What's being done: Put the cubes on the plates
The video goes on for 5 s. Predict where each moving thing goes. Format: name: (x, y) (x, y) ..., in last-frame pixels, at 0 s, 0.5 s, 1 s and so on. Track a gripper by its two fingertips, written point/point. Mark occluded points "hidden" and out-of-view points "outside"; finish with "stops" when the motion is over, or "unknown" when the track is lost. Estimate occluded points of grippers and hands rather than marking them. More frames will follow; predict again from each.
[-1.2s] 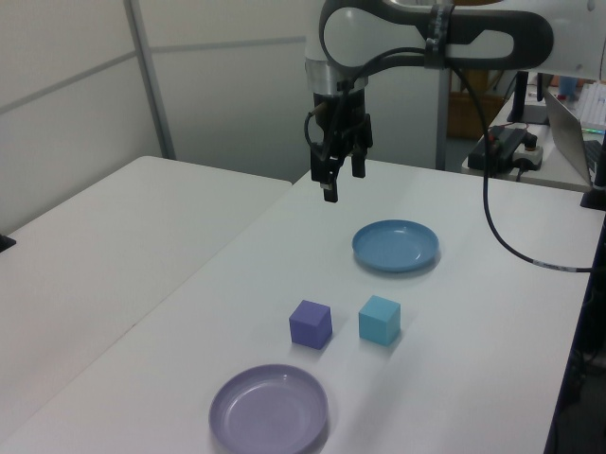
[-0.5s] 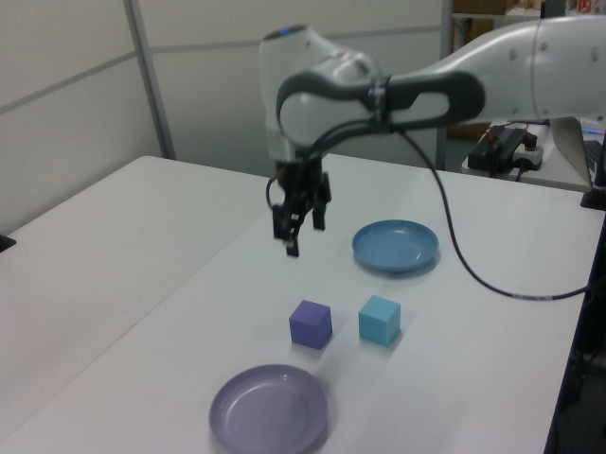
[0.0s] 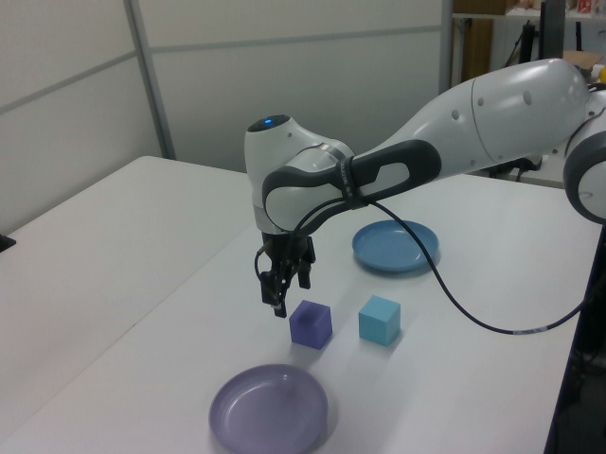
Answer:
purple cube: (311, 324) (311, 324) (311, 324) (303, 316) (291, 301) (263, 365) (274, 391) (273, 397) stops
light blue cube: (380, 321) (380, 321) (380, 321) (380, 321) (380, 321) (380, 321) (380, 321) (380, 321) (380, 321) (382, 321) (392, 321)
gripper: (305, 289)/(283, 315) (315, 293)/(293, 319) (317, 303)/(298, 330) (315, 312)/(302, 331) (295, 288)/(282, 306) (266, 347)/(253, 371) (273, 373)/(261, 402) (282, 347)/(264, 388) (346, 278)/(326, 309) (374, 303)/(357, 332) (387, 300)/(370, 331)

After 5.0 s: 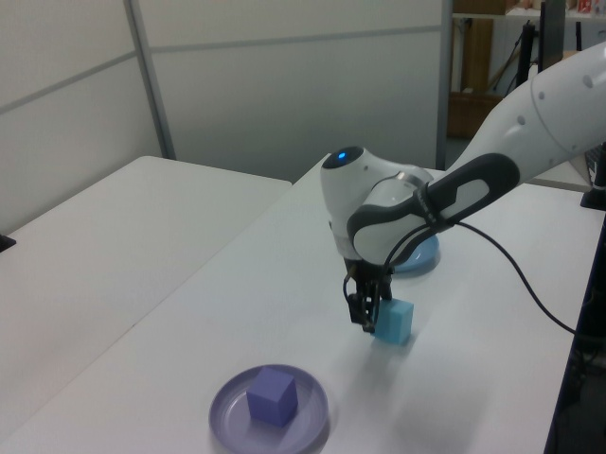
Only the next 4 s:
light blue cube: (392, 321) (392, 325) (392, 325) (390, 320) (382, 294) (385, 222) (383, 231) stops
gripper: (387, 300)/(370, 331) (394, 271)/(379, 302) (396, 295)/(382, 326) (398, 306)/(386, 337) (387, 281)/(376, 300) (393, 214)/(380, 227) (393, 224)/(380, 236) (404, 206)/(385, 223) (382, 192)/(361, 213)

